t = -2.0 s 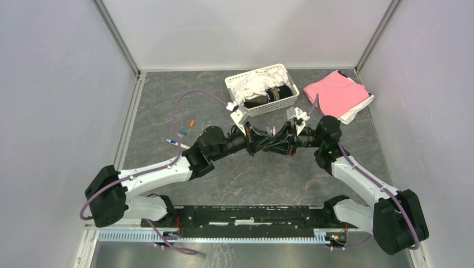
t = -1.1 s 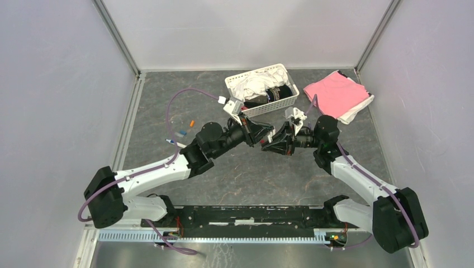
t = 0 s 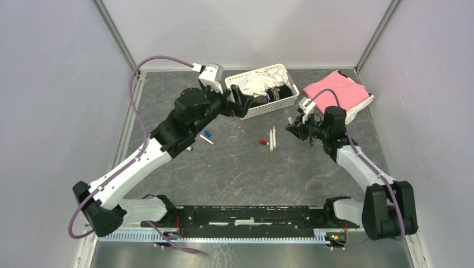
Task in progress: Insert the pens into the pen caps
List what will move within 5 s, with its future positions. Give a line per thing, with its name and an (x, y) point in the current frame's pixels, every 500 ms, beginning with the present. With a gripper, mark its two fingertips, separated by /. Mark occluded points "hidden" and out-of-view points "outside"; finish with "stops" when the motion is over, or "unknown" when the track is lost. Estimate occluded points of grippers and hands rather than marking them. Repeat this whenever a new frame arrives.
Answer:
robot's left gripper: (232, 91)/(253, 97) (203, 118)/(224, 125) (202, 118)/(223, 124) (207, 120)/(228, 128) (215, 107)/(230, 111) (218, 90)/(233, 96) (196, 115)/(212, 115) (189, 124)/(199, 121) (186, 122)/(195, 116) (177, 124)/(181, 121) (173, 131)/(176, 128)
robot's right gripper: (287, 127)/(288, 125) (303, 126)/(305, 126) (295, 130)/(301, 129) (296, 126)/(305, 123) (296, 121)/(309, 108) (290, 130)/(299, 115) (292, 132)/(301, 117) (297, 131)/(308, 118) stops

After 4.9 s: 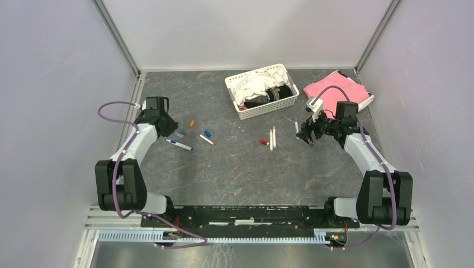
white marker with blue band: (179, 144) (179, 144) (179, 145) (182, 144) (187, 142) (224, 133) (261, 134) (264, 136) (265, 138) (264, 144) (264, 148)
robot's left gripper: (173, 130)/(176, 128) (177, 143)/(185, 134) (177, 152)/(183, 145) (180, 145)/(182, 144) (185, 141)/(187, 140) (230, 135)/(231, 135) (264, 137)/(265, 138) (268, 137)/(269, 137) (254, 129)/(264, 138) (256, 130)/(267, 139) (266, 138)/(267, 138)
robot's right gripper: (297, 134)/(307, 121) (296, 135)/(306, 122) (296, 135)/(306, 122) (296, 135)/(306, 121) (293, 135)/(301, 120) (266, 153)/(267, 137) (261, 154)/(260, 140) (260, 149)/(260, 147) (261, 152)/(261, 150) (260, 158)/(259, 155) (260, 160)/(260, 157)

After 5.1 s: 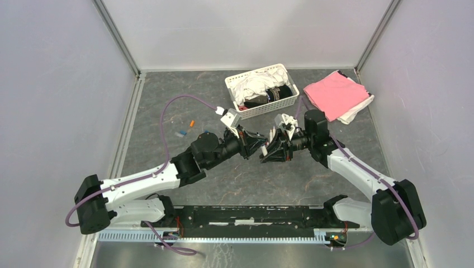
white marker with blue band: (264, 150) (265, 149) (265, 148) (265, 147) (265, 145) (266, 142) (267, 140) (269, 139) (269, 139) (273, 137) (284, 130)
robot's left gripper: (266, 138)/(267, 138) (265, 140)/(265, 140) (266, 136)/(267, 137) (265, 136)/(267, 138) (232, 128)/(248, 132) (195, 127)/(206, 123) (203, 126)/(209, 124) (204, 132)/(210, 130) (207, 133)/(209, 133) (222, 130)/(224, 130) (238, 155)/(239, 157)
robot's right gripper: (261, 160)/(260, 158) (260, 160)/(258, 151) (257, 158)/(255, 154) (256, 157)/(255, 154) (256, 156)/(256, 153) (261, 150)/(261, 148) (263, 149)/(263, 146) (264, 148)/(264, 146) (264, 148)/(264, 146) (267, 144)/(267, 141) (280, 134)/(281, 131)

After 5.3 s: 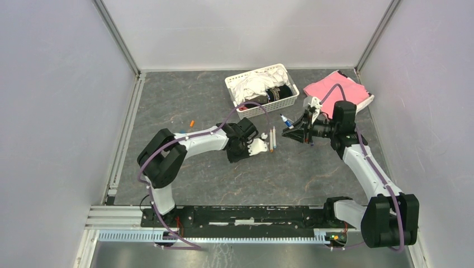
white marker with blue band: (291, 125) (291, 125) (292, 125) (293, 124) (293, 123) (293, 123) (292, 124) (290, 127) (283, 135) (266, 151) (265, 150)
blue pen cap: hidden hidden (233, 157) (233, 157) (233, 157) (234, 157) (234, 157) (233, 157) (232, 151) (234, 135) (243, 127)
robot's left gripper: (235, 159)/(236, 161) (235, 155)/(235, 159) (239, 144)/(242, 149) (223, 146)/(231, 141) (230, 161)/(235, 153) (230, 162)/(234, 153) (232, 161)/(234, 155) (232, 159)/(233, 158) (228, 154)/(229, 152) (233, 131)/(234, 131) (247, 127)/(248, 127)
robot's right gripper: (283, 133)/(283, 131) (283, 133)/(284, 131) (284, 133)/(285, 130) (284, 133)/(285, 130) (284, 131)/(285, 128) (284, 131)/(285, 128) (284, 131)/(285, 129) (284, 132)/(285, 129) (273, 143)/(273, 141) (258, 161)/(258, 159) (256, 160)/(256, 158)

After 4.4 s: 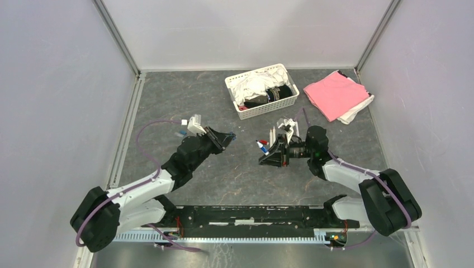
blue pen cap: (233, 136) (241, 126) (252, 129) (252, 130) (252, 131) (254, 132) (257, 134) (261, 133) stops
robot's left gripper: (232, 135)/(234, 134) (244, 126)/(245, 126) (253, 128)/(254, 128) (254, 129)/(255, 129) (253, 130)/(254, 130) (256, 132)/(256, 132) (258, 133)/(259, 133) (264, 132)/(265, 133) (260, 133)/(264, 135) (249, 131)/(259, 135) (261, 130)/(273, 139)

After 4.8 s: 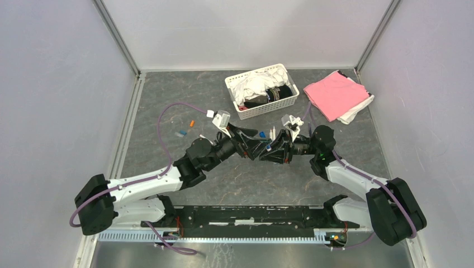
white marker with blue band: (270, 148) (269, 148) (269, 149) (270, 151) (270, 151) (271, 152) (275, 148) (278, 139) (281, 129) (312, 122) (322, 126)
blue pen cap: (262, 135) hidden (265, 143) (266, 145) (267, 147) (268, 148) (272, 143) (275, 130) (278, 118) (311, 108) (321, 113)
robot's left gripper: (258, 131)/(270, 139) (264, 130)/(272, 137) (270, 132)/(270, 132) (273, 137)/(273, 137) (272, 135)/(273, 135) (271, 140)/(272, 140) (273, 140)/(274, 141) (261, 142)/(274, 144) (242, 135)/(259, 141) (191, 123)/(210, 120) (182, 132)/(202, 127)
robot's right gripper: (259, 157)/(259, 155) (259, 158)/(259, 155) (259, 159)/(259, 156) (262, 162)/(261, 159) (260, 160)/(259, 157) (262, 162)/(262, 159) (262, 164)/(262, 162) (260, 153)/(260, 150) (271, 135)/(272, 132) (307, 123)/(309, 123) (318, 130)/(321, 129)

